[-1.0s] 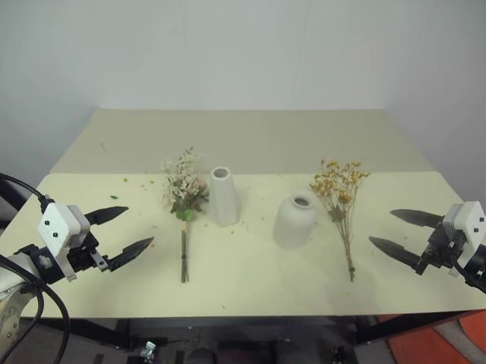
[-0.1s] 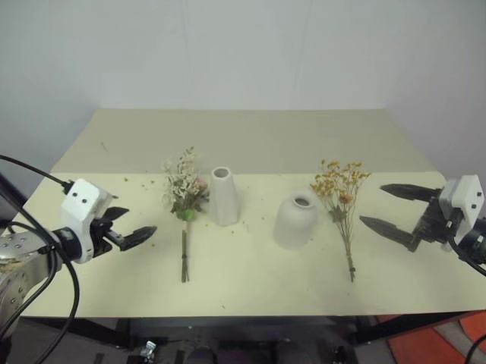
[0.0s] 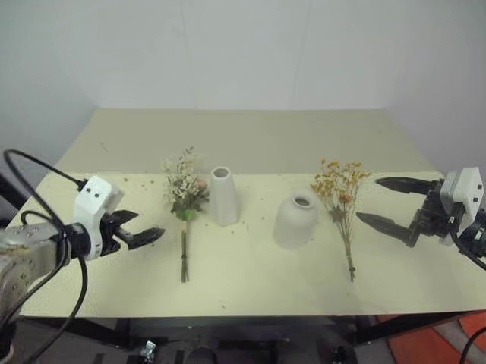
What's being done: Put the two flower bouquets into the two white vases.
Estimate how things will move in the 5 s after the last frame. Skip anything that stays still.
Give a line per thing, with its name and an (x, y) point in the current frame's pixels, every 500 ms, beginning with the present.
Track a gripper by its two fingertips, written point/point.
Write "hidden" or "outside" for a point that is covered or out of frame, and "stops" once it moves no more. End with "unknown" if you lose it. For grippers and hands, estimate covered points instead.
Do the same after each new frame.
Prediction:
pink rose and white flower bouquet: (185, 203) (185, 203) (185, 203) (185, 200) (183, 193) (144, 62) (169, 41) (185, 34) (203, 43) (205, 52) (209, 73)
left gripper: (139, 215)/(165, 230) (163, 213)/(179, 224) (176, 206)/(191, 221) (181, 214)/(192, 227) (181, 217)/(184, 220) (169, 127)/(172, 130) (197, 109)/(201, 112) (211, 102)/(214, 106) (224, 113)/(227, 117) (223, 119)/(227, 123) (226, 136)/(230, 140)
right gripper: (374, 181)/(355, 213) (360, 174)/(345, 210) (352, 182)/(339, 220) (349, 186)/(333, 221) (349, 187)/(333, 221) (349, 177)/(332, 212) (349, 165)/(333, 192) (344, 169)/(328, 196) stops

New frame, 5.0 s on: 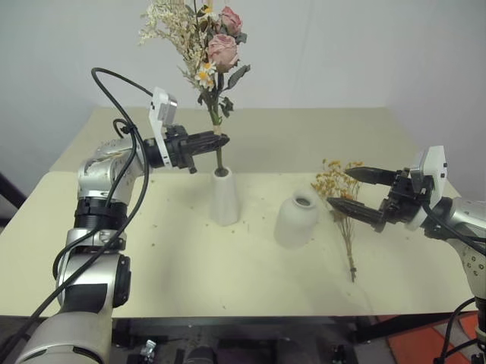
pink rose and white flower bouquet: (209, 73) (204, 107) (204, 115) (204, 121) (202, 121) stops
yellow flower bouquet: (342, 205) (342, 205) (342, 205) (342, 205) (350, 176) (359, 146) (388, 84) (368, 96) (348, 108) (325, 133) (312, 151)
left gripper: (226, 136)/(230, 140) (223, 149)/(230, 162) (225, 170)/(229, 194) (232, 187)/(232, 220) (233, 187)/(234, 219) (234, 186)/(235, 218) (235, 186)/(236, 217) (236, 184)/(237, 215) (237, 182)/(238, 214) (234, 182)/(236, 215) (217, 191)/(223, 222)
right gripper: (344, 171)/(327, 199) (344, 174)/(327, 201) (346, 199)/(335, 214) (348, 224)/(342, 231) (350, 206)/(346, 211) (353, 187)/(350, 191) (356, 144)/(354, 147) (333, 156)/(330, 159) (311, 169)/(307, 172) (301, 180)/(294, 188) (327, 187)/(313, 204)

